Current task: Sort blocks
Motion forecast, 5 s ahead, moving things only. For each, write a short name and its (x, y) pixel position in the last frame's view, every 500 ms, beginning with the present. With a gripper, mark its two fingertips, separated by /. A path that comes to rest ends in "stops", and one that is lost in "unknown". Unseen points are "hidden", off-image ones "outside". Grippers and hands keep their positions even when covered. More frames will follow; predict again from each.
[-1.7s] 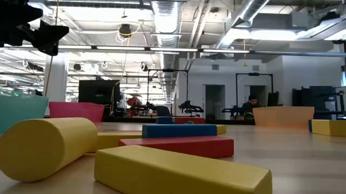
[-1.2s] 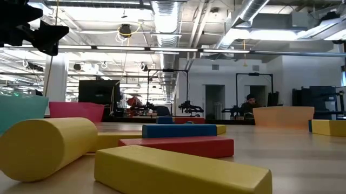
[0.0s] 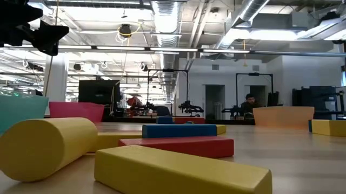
robot's right gripper: outside outside outside outside outside outside outside (214, 20)/(211, 29) (201, 91)/(197, 89) (192, 120)/(189, 115) (201, 126)/(197, 123)

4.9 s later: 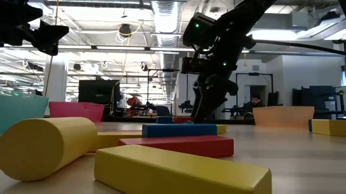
red arch block: (189, 122) (188, 122) (185, 115) (180, 88) (174, 63) (166, 47) (157, 31) (150, 18) (150, 19) stops
robot's left gripper: (66, 35)/(40, 22) (66, 35)/(40, 22) (66, 35)/(40, 22) (66, 35)/(40, 22) (66, 35)/(40, 21) (67, 24)/(42, 8) (73, 5)/outside (99, 15)/(97, 9) (134, 9)/outside (155, 8)/outside (155, 18)/(155, 15)
robot's right gripper: (196, 123)/(193, 119) (199, 126)/(198, 125) (196, 115)/(194, 114) (188, 97)/(187, 96) (188, 64)/(187, 65) (194, 57)/(192, 59) (185, 48)/(183, 50) (158, 22)/(158, 24) (157, 19)/(157, 21) (160, 24)/(160, 26) (162, 27)/(162, 28)

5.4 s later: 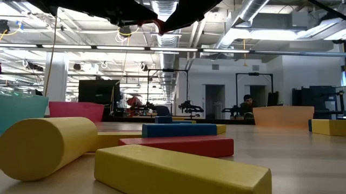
red arch block: (150, 24) (146, 45) (119, 68) (102, 84) (90, 91) hidden hidden hidden hidden hidden hidden
robot's left gripper: (154, 20)/(155, 19) (141, 34)/(143, 36) (117, 58)/(119, 61) (100, 75)/(103, 78) (88, 81)/(92, 84) (83, 101)/(88, 105) (86, 95)/(92, 98) (101, 77)/(106, 77) (128, 63)/(126, 60) (152, 84)/(148, 88) (169, 101)/(165, 106)
robot's right gripper: (163, 29)/(163, 31) (174, 44)/(175, 44) (213, 61)/(207, 62) (258, 77)/(245, 76) (282, 81)/(265, 78) (281, 77)/(264, 73) (258, 66)/(244, 65) (246, 68)/(234, 67) (244, 69)/(233, 68) (247, 68)/(235, 67) (249, 67)/(236, 67)

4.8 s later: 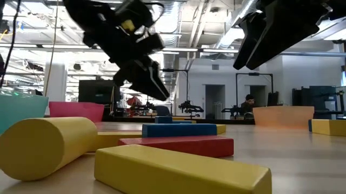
blue cube block: (164, 123) (164, 123) (164, 123) (162, 123) (158, 123) (167, 87) (182, 38) hidden hidden hidden hidden
robot's left gripper: (167, 96)/(163, 100) (168, 104)/(154, 111) (171, 100)/(155, 111) (173, 120)/(155, 130) (162, 127)/(154, 129) (175, 105)/(168, 107) (190, 25)/(185, 24) outside outside outside outside
robot's right gripper: (248, 68)/(235, 67) (250, 67)/(237, 66) (247, 66)/(235, 66) (243, 65)/(232, 66) (243, 65)/(232, 65) (234, 64)/(228, 63) (216, 52)/(213, 51) (180, 30)/(184, 29) outside/(176, 0) outside outside

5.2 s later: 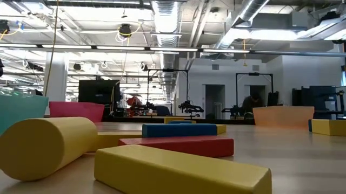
blue cube block: hidden hidden (182, 20) (213, 44) (243, 63) (269, 99) hidden hidden hidden hidden hidden
robot's left gripper: outside outside outside (153, 17)/(138, 5) (141, 61)/(127, 53) (131, 64)/(110, 52) (124, 49)/(94, 30) (118, 51)/(86, 31) (112, 56)/(80, 36) (99, 40)/(45, 12) (101, 41)/(46, 13)
robot's right gripper: outside outside (173, 22)/(175, 23) (211, 53)/(213, 52) (242, 70)/(245, 69) (267, 89)/(271, 88) (275, 104)/(279, 103) (277, 112)/(285, 109) (273, 110)/(282, 107) (263, 101)/(272, 99) (253, 88)/(261, 87)

